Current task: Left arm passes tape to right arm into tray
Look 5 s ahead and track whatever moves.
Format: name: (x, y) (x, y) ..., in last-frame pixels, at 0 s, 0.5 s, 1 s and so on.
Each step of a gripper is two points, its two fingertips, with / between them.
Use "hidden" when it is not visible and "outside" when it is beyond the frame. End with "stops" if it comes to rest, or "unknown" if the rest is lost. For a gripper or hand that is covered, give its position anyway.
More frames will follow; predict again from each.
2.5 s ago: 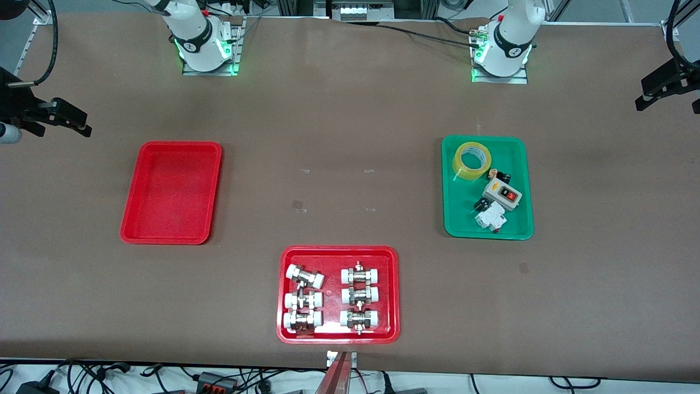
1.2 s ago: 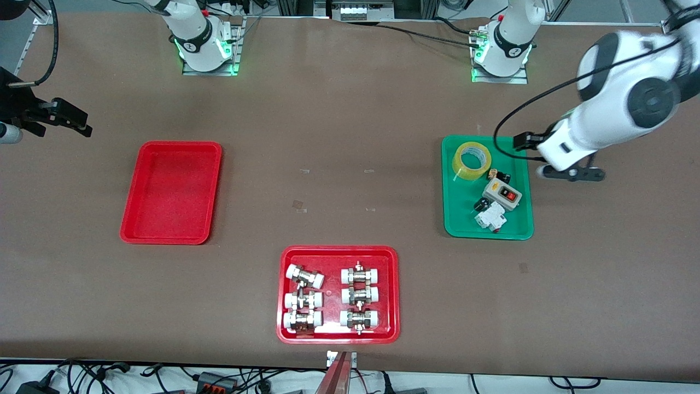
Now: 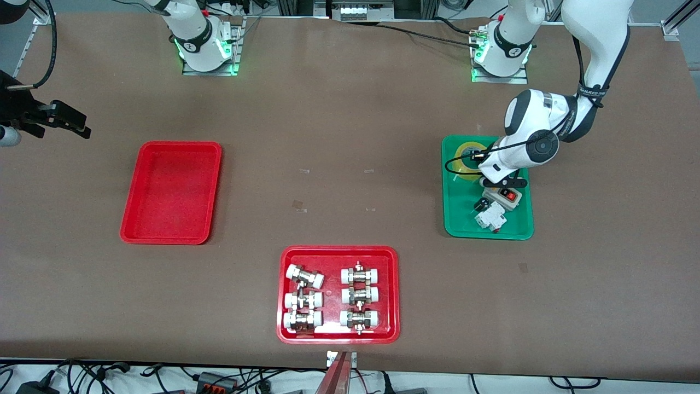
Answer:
yellow tape roll: (471, 160) (472, 159) (436, 152) (355, 132) (317, 126) (311, 128) stops
robot's left gripper: (475, 158)/(491, 158) (483, 157)/(490, 157) (453, 152)/(460, 151) (366, 128)/(373, 127) (324, 119)/(331, 118) (324, 126)/(331, 125) stops
robot's right gripper: (44, 134)/(86, 135) (43, 134)/(86, 135) (43, 134)/(86, 135) (44, 134)/(86, 135) (51, 139)/(93, 139) (134, 159)/(168, 153) (209, 157)/(235, 140) (264, 153)/(288, 131) (280, 148)/(305, 126) (290, 148)/(315, 126) (295, 146)/(314, 130)

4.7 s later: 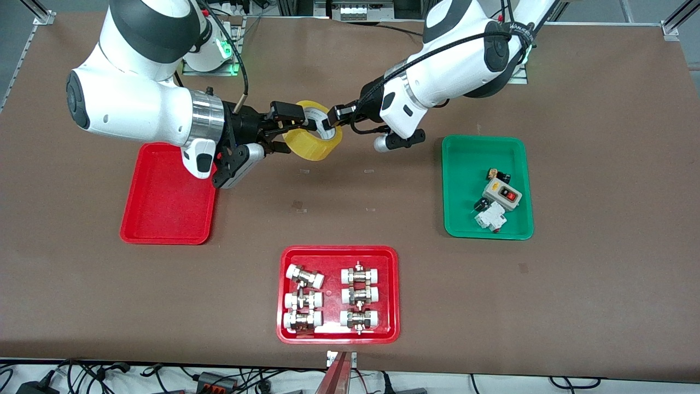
yellow tape roll: (311, 130) (311, 130) (310, 132) (310, 133) (303, 140) (291, 151) (251, 178) (202, 189) (183, 187) (176, 183) (171, 180)
robot's left gripper: (324, 126)/(331, 125) (324, 126)/(331, 125) (324, 126)/(331, 125) (324, 127)/(331, 125) (326, 120)/(346, 117) (391, 118)/(423, 112) (427, 126)/(462, 119) (494, 137)/(531, 129) (570, 129)/(613, 125) (612, 118)/(659, 116) (628, 101)/(679, 98)
robot's right gripper: (290, 148)/(315, 127) (295, 146)/(314, 130) (296, 146)/(314, 131) (300, 144)/(314, 131) (297, 147)/(311, 135) (285, 155)/(299, 144) (239, 190)/(251, 185) (188, 198)/(197, 198) (162, 188)/(168, 187) (152, 184)/(156, 182) (164, 187)/(168, 184)

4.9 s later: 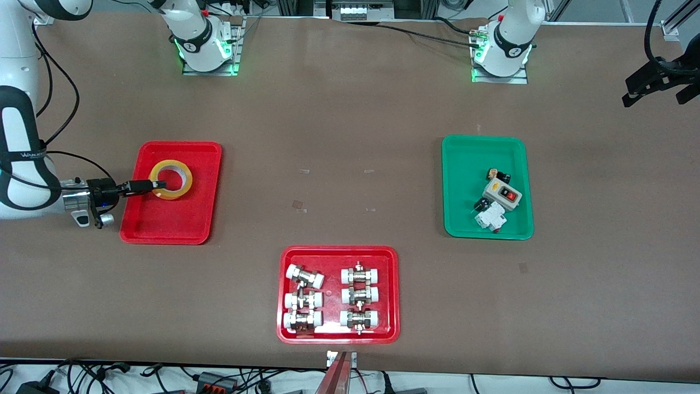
yellow tape roll: (171, 180) (174, 182) (173, 185) (173, 193) stops
robot's left gripper: (627, 102)/(677, 100) (630, 99)/(680, 96) (629, 104)/(679, 102) (630, 105)/(680, 102) (630, 105)/(681, 102) (634, 104)/(686, 101) (632, 107)/(683, 104) (626, 107)/(675, 106) (626, 107)/(674, 106) (628, 106)/(677, 105) (619, 114)/(666, 113)
robot's right gripper: (162, 186)/(166, 184) (166, 189)/(170, 186) (167, 195)/(172, 190) (157, 208)/(168, 199) (145, 211)/(159, 199) (117, 212)/(141, 205) (104, 204)/(137, 203) (51, 194)/(92, 194) (29, 195)/(75, 196) (40, 173)/(84, 174) (51, 160)/(94, 161)

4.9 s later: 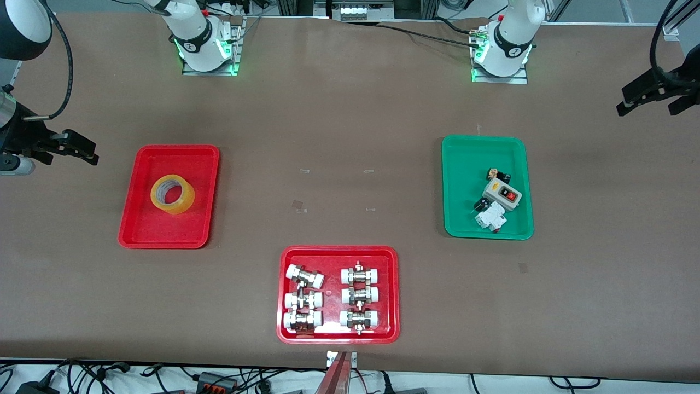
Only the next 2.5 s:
robot's right gripper: (51, 161)/(94, 161) (51, 160)/(93, 160) (46, 158)/(88, 159) (44, 155)/(86, 156) (42, 151)/(85, 152) (43, 147)/(86, 148)

